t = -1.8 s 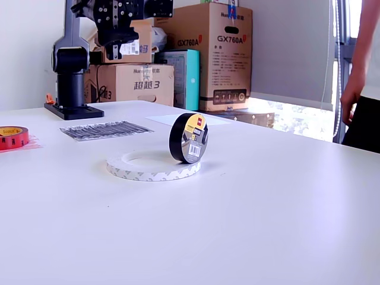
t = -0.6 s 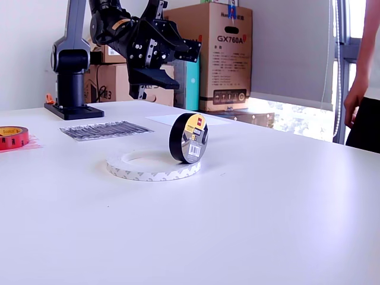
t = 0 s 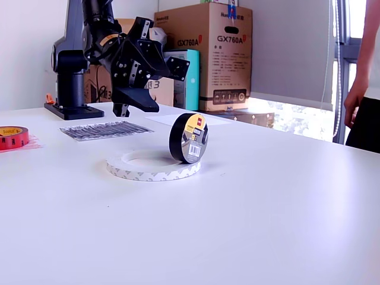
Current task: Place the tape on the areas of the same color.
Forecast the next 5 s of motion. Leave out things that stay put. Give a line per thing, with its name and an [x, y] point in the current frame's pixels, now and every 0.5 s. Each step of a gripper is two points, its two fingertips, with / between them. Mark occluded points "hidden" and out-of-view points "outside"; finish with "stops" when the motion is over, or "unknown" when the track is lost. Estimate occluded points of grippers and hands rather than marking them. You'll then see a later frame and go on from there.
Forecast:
black tape roll: [189, 138] [189, 138] [189, 138] [189, 138] [189, 138] [189, 138] [189, 138] [190, 137] [186, 134] [188, 124] [176, 90]
black robot gripper: [168, 73]/[158, 109] [167, 73]/[156, 108] [174, 88]/[162, 122] [182, 93]/[169, 127] [190, 95]/[176, 129] [197, 98]/[183, 131] [203, 98]/[188, 131] [208, 97]/[192, 129] [205, 103]/[194, 123] [202, 100]/[197, 111] [184, 69]/[181, 78]

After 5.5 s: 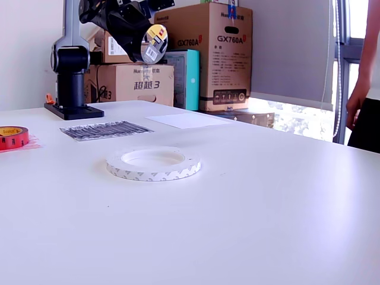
black tape roll: [151, 43] [136, 17] [125, 17] [118, 35] [112, 51] [108, 67] [105, 77] [97, 85] [88, 95] [85, 106] [95, 109]
black robot gripper: [148, 26]/[149, 34] [129, 7]/[133, 11] [115, 14]/[121, 15] [104, 38]/[110, 37] [97, 56]/[104, 54] [92, 70]/[99, 69] [90, 79]/[98, 78] [83, 88]/[90, 87] [74, 98]/[81, 97] [71, 109]/[77, 108] [81, 114]/[87, 112]

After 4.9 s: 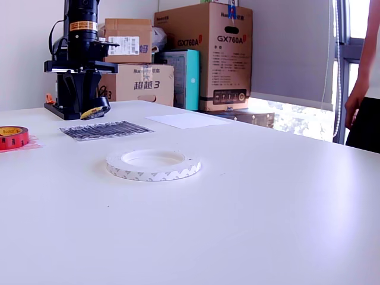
black tape roll: [94, 109] [98, 112] [102, 115] [101, 120] [100, 125] stops
black robot gripper: [80, 113]/[87, 112] [84, 116]/[91, 115] [88, 120]/[94, 119] [89, 118]/[96, 117] [89, 116]/[98, 116] [94, 87]/[106, 87] [101, 56]/[118, 56] [103, 93]/[130, 91] [101, 127]/[134, 125] [97, 137]/[133, 135] [102, 130]/[141, 127]

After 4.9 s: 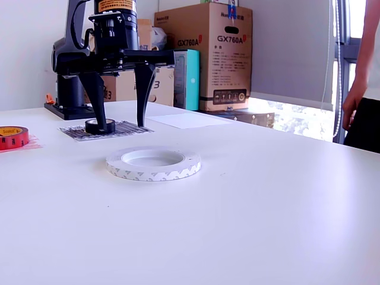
white tape roll: [154, 164] [154, 164] [154, 164] [154, 164] [153, 164] [148, 164] [144, 163] [166, 128] [201, 81] [210, 83] [196, 98]
black robot gripper: [103, 130]/[141, 126] [102, 130]/[140, 127] [100, 139]/[138, 137] [98, 148]/[135, 146] [96, 156]/[132, 155] [95, 161]/[124, 159] [93, 166]/[117, 163] [123, 132]/[142, 129] [172, 84]/[185, 81] [199, 85]/[205, 82] [189, 101]/[194, 98]

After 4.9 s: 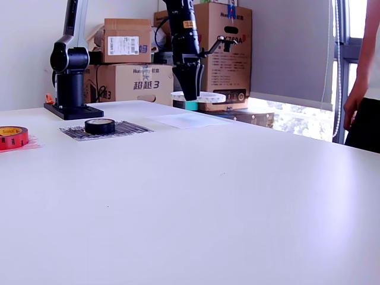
white tape roll: [198, 97] [188, 101] [188, 107] [188, 112] [188, 114] [189, 115] [187, 117] stops
black robot gripper: [191, 100]/[195, 97] [183, 105]/[187, 102] [184, 111]/[187, 108] [184, 118]/[187, 114] [185, 120]/[188, 116] [185, 120]/[188, 116] [186, 117]/[189, 114] [186, 92]/[190, 89] outside outside outside

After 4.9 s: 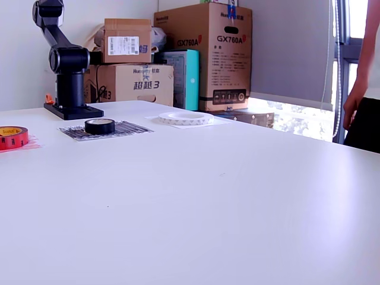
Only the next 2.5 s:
black robot gripper: outside outside [99, 6]/[106, 7] [101, 20]/[108, 23] [101, 28]/[109, 32] [101, 31]/[109, 36]

